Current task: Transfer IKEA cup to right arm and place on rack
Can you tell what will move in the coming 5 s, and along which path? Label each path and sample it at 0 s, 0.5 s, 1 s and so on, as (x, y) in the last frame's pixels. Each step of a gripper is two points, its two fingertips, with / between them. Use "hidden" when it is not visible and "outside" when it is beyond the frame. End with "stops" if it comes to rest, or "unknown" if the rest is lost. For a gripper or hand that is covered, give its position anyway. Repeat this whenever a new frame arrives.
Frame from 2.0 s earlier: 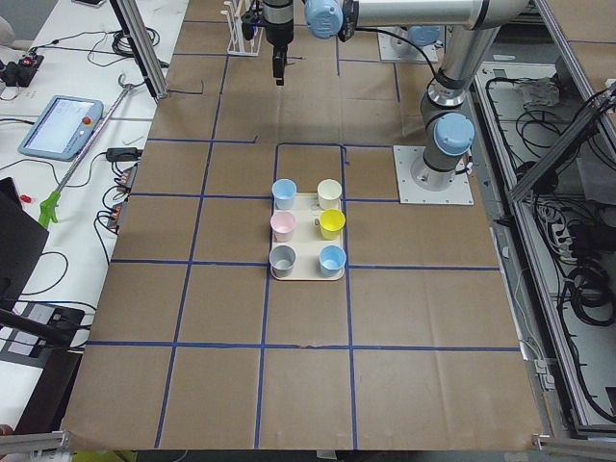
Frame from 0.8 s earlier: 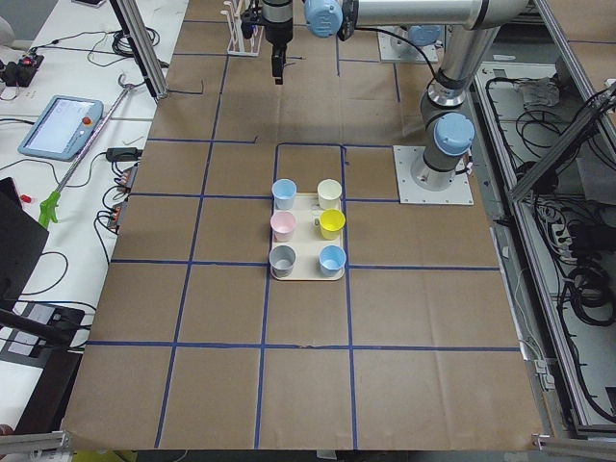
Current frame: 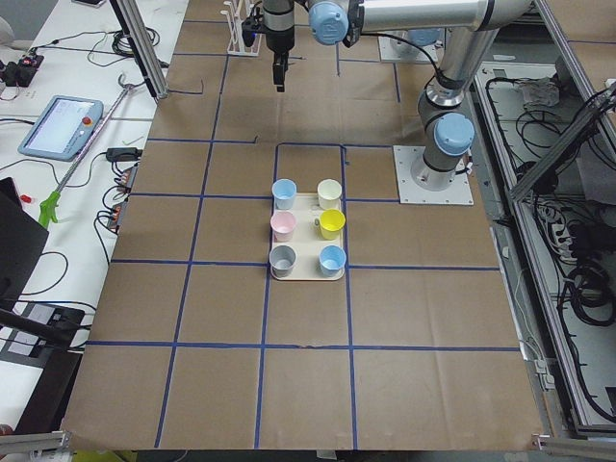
light blue cup: (284, 193) (284, 193) (284, 193) (284, 193) (284, 193) (284, 194) (284, 195) (285, 195) (281, 181) (276, 164) (271, 146)
robot's left gripper: (281, 94)/(284, 74) (290, 122)/(291, 100) (293, 142)/(295, 119) (284, 156)/(287, 133) (282, 177)/(285, 154) (288, 189)/(290, 168) (292, 196)/(293, 174) (290, 196)/(291, 177) (286, 189)/(286, 185) (279, 173)/(279, 173) (277, 138)/(277, 138)
robot's right gripper: outside outside outside outside outside outside outside outside outside outside (300, 1)/outside

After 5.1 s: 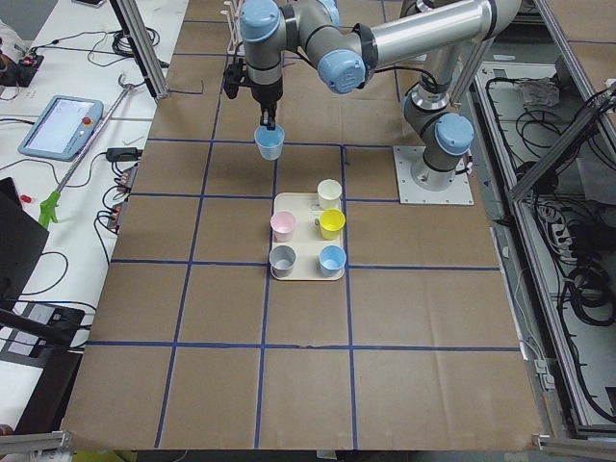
light blue cup: (269, 142) (244, 106) (228, 73) (229, 51) (249, 44) (268, 37) (276, 34) stops
robot's left gripper: (274, 132)/(274, 132) (245, 95)/(246, 94) (229, 58)/(230, 58) (244, 38)/(245, 38) (272, 36)/(272, 36) (286, 33)/(287, 33) stops
robot's right gripper: (297, 2)/outside (290, 1)/(296, 3) outside/(295, 7) outside/(298, 13) (288, 3)/(298, 20) (285, 8)/(296, 25) (282, 10)/(295, 28) (276, 12)/(290, 30) (272, 18)/(286, 35) (271, 23)/(285, 40) (269, 23)/(282, 40)

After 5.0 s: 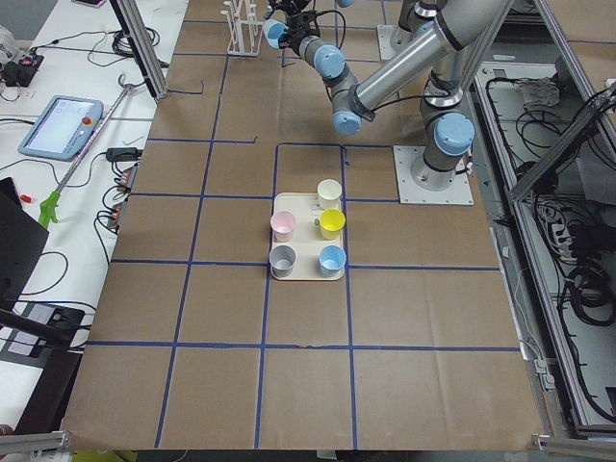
light blue cup: (276, 34) (276, 34) (276, 34) (276, 34) (273, 31) (266, 26) hidden hidden hidden hidden (222, 6)
robot's left gripper: (286, 32)/(287, 32) (286, 32)/(287, 32) (286, 32)/(287, 32) (283, 33)/(289, 31) (278, 35)/(296, 29) (270, 41)/(293, 32) (259, 50)/(281, 38) (225, 72)/(242, 54) (237, 83)/(246, 63) (280, 77)/(283, 57) (293, 79)/(296, 59)
robot's right gripper: (269, 23)/(283, 40) (266, 26)/(280, 43) (265, 29)/(278, 45) (266, 32)/(276, 45) (266, 32)/(276, 44) (260, 27)/(270, 39) outside/(243, 9) outside outside outside (216, 6)/outside

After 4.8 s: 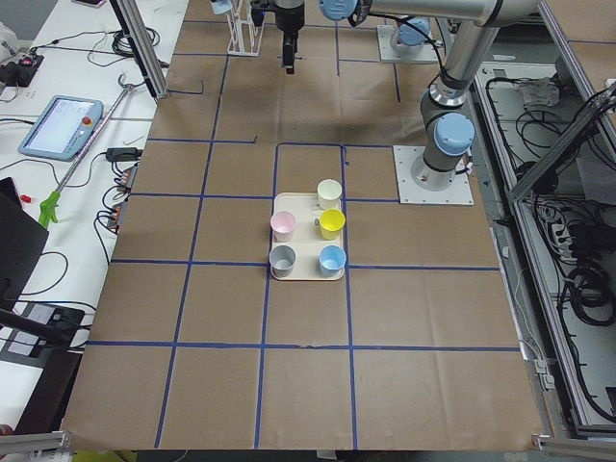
light blue cup: (220, 2) (224, 13) (227, 21) stops
cream cup: (329, 194) (329, 194) (329, 194) (329, 194) (329, 194) (329, 194) (329, 195) (331, 196) (321, 188) (300, 169) (279, 150)
robot's left gripper: (291, 75)/(294, 55) (302, 101)/(304, 80) (320, 141)/(322, 119) (327, 158)/(329, 136) (327, 170)/(329, 148) (331, 187)/(331, 166) (333, 193)/(333, 172) (333, 192)/(333, 178) (330, 186)/(330, 186) (313, 169)/(313, 169) (284, 140)/(284, 140)
robot's right gripper: (213, 1)/outside (218, 9)/(220, 1) (218, 8)/outside outside outside outside outside outside outside/(256, 7) outside/(276, 13) outside/(280, 17)

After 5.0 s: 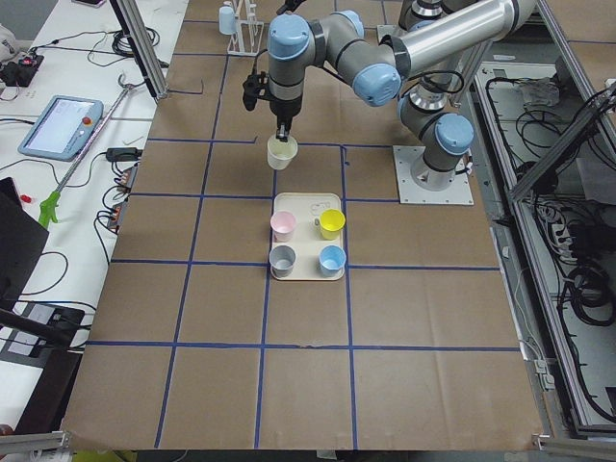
cream cup: (281, 152) (258, 117) (235, 82) (212, 47) (229, 42) (245, 36) (250, 35) stops
robot's left gripper: (287, 143)/(287, 142) (242, 100)/(242, 99) (221, 59)/(222, 59) (225, 46)/(226, 45) (243, 45)/(243, 45) (259, 39)/(260, 39) (264, 35)/(265, 35) stops
robot's right gripper: outside/(280, 16) (268, 1)/(280, 17) (268, 1)/(279, 17) (268, 1)/(279, 18) (268, 1)/(280, 18) (269, 2)/(282, 20) (272, 7)/(285, 25) (267, 9)/(281, 28) (257, 17)/(272, 36) (252, 18)/(267, 37) (247, 21)/(263, 40)

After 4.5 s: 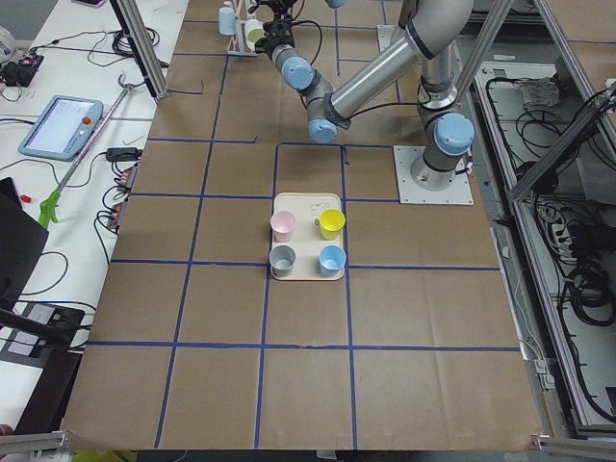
cream cup: (254, 35) (254, 35) (254, 35) (254, 35) (254, 35) (254, 35) (253, 33) (248, 29) (243, 23) (236, 5) hidden
robot's left gripper: (267, 36)/(268, 36) (267, 36)/(267, 36) (267, 36)/(268, 36) (267, 35)/(268, 35) (262, 35)/(271, 34) (257, 36)/(275, 33) (254, 37)/(278, 32) (246, 48)/(270, 41) (230, 70)/(253, 60) (211, 112)/(227, 95) (223, 118)/(231, 98)
robot's right gripper: (252, 18)/(267, 37) (247, 22)/(263, 40) (247, 26)/(263, 44) (248, 28)/(263, 45) (248, 31)/(261, 45) (249, 32)/(260, 44) (249, 32)/(260, 44) (244, 26)/(255, 39) (236, 14)/(246, 27) outside/(235, 1) outside

